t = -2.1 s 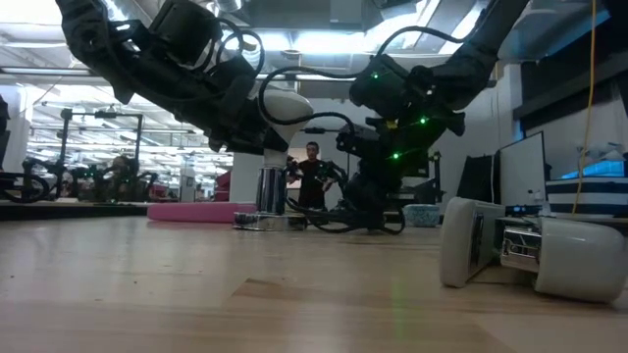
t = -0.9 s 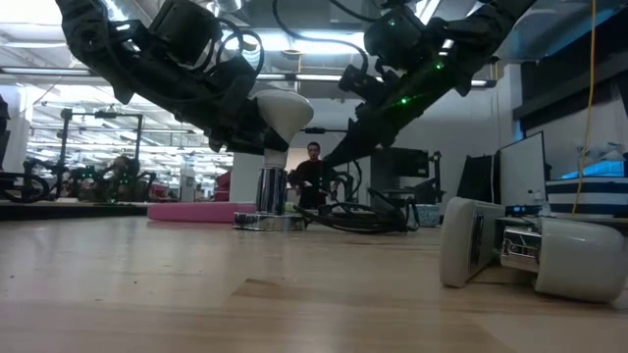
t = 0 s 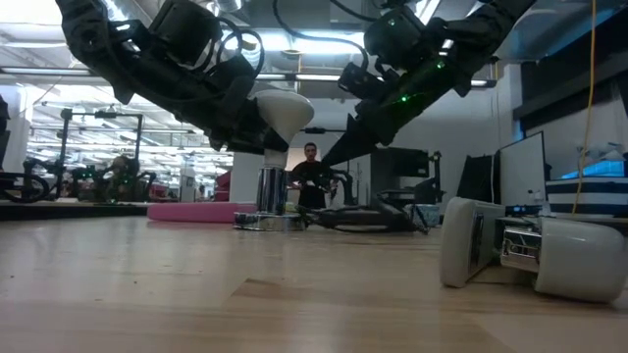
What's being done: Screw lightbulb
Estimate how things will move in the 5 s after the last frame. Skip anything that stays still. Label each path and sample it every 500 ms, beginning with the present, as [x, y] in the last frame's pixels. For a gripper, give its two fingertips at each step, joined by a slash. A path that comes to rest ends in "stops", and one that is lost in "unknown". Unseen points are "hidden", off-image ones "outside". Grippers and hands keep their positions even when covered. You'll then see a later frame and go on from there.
black power cord: [363, 217] [365, 217] [365, 218] [367, 218] [366, 217] [357, 216] [348, 216] stops
robot's right gripper: [323, 163]/[326, 162] [316, 155]/[316, 157] [310, 200]/[319, 196] [309, 222]/[317, 218] [319, 225]/[319, 225] [327, 224]/[328, 224] [320, 209]/[321, 208] [307, 209]/[311, 207] [296, 206]/[301, 209] [283, 198]/[291, 196] [287, 201]/[297, 195]

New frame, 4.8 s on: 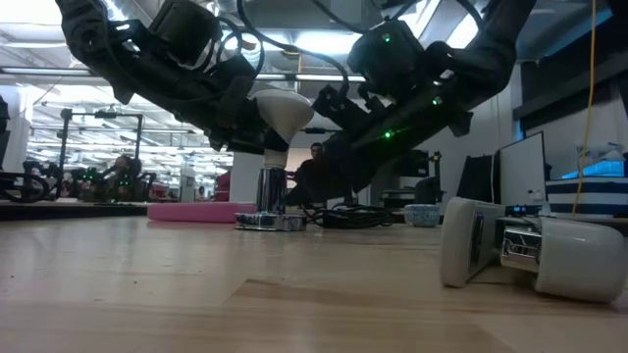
white light bulb: [282, 122] [282, 122] [282, 122] [280, 122] [281, 123] [282, 122] [282, 121] [280, 121] [280, 122] [301, 126] [321, 130]
chrome lamp base: [272, 203] [272, 203] [272, 203] [273, 204] [269, 203] [270, 204] [272, 204] [272, 204] [274, 204] [291, 204] [308, 205]
black power cord: [348, 216] [348, 216] [348, 216] [350, 216] [337, 215] [327, 215] [324, 215] [324, 215] [324, 215] [320, 214] [316, 214]
robot's left gripper: [280, 153]/[286, 148] [280, 153]/[286, 148] [280, 153]/[286, 149] [280, 153]/[285, 149] [280, 153]/[285, 149] [280, 153]/[285, 149] [280, 153]/[285, 149] [280, 153]/[285, 149] [279, 155]/[284, 151] [279, 156]/[283, 152] [271, 167]/[276, 164]
robot's right gripper: [286, 202]/[295, 196] [283, 195]/[290, 192] [280, 216]/[286, 210] [291, 221]/[298, 215] [303, 220]/[312, 214] [297, 202]/[305, 197] [278, 184]/[287, 180] [275, 224]/[284, 217] [286, 231]/[295, 224] [306, 230]/[312, 221] [318, 228]/[323, 216]

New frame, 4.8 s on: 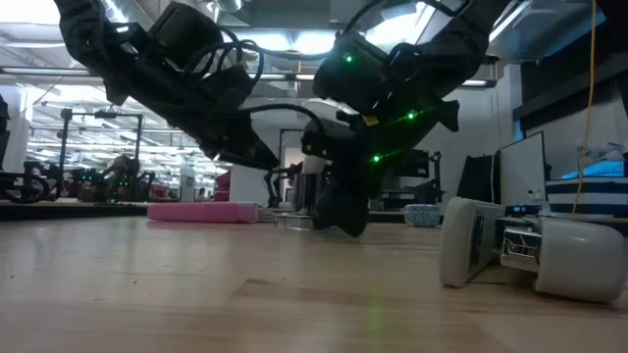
black power cord: [316, 214] [316, 214] [316, 214] [316, 214] [316, 214] [317, 214] [318, 214] [318, 214] [325, 214] [341, 215] [347, 216]
robot's left gripper: [273, 165]/[277, 162] [270, 169]/[274, 166] [270, 168]/[275, 167] [270, 168]/[275, 167] [269, 169]/[272, 171] [267, 181]/[270, 188] [285, 155]/[288, 162] [300, 137]/[301, 140] [306, 134]/[304, 136] [325, 144]/[325, 149] [324, 146]/[325, 149]

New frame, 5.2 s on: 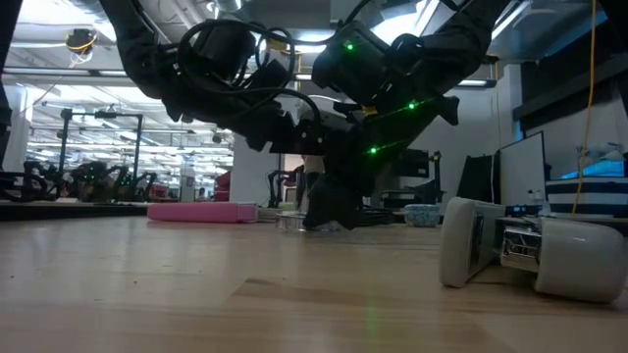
black power cord: [347, 216] [349, 216] [352, 216] [353, 216] [353, 216] [353, 216] [348, 215] [342, 215] [337, 215] stops
robot's left gripper: [324, 146]/[325, 148] [324, 144]/[327, 143] [322, 145]/[326, 142] [318, 153]/[323, 150] [316, 159]/[319, 157] stops
robot's right gripper: [309, 225]/[314, 215] [309, 208]/[315, 199] [337, 204]/[341, 193] [348, 204]/[351, 192] [325, 203]/[326, 190] [315, 225]/[316, 213] [332, 228]/[332, 225] [358, 231]/[358, 228] [358, 208]/[358, 205] [311, 208]/[312, 205] [308, 220]/[309, 217]

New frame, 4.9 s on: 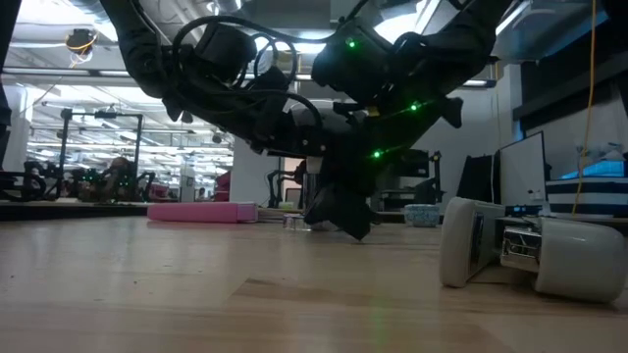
black power cord: [334, 215] [334, 215] [334, 215] [334, 215] [332, 215] [330, 214] [325, 213] [319, 213] [313, 212] stops
robot's right gripper: [309, 220]/[309, 217] [306, 216]/[307, 213] [305, 213]/[306, 209] [300, 222]/[301, 214] [304, 221]/[306, 205] [313, 223]/[313, 218] [332, 233]/[331, 231] [342, 229]/[342, 228] [376, 233]/[376, 233] [359, 214]/[359, 213] [334, 216]/[335, 208]

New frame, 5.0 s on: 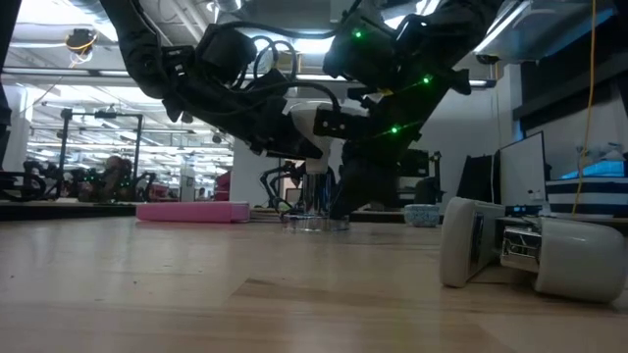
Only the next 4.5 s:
black power cord: [311, 212] [311, 212] [309, 212] [307, 212] [294, 211] [281, 211] stops
robot's right gripper: [334, 216]/[335, 208] [316, 216]/[317, 208] [322, 223]/[322, 220] [337, 227]/[337, 226] [372, 233]/[372, 232] [380, 221]/[380, 220] [431, 168]/[431, 167] [472, 67]/[472, 66] [491, 93]/[491, 93] [450, 131]/[450, 129]

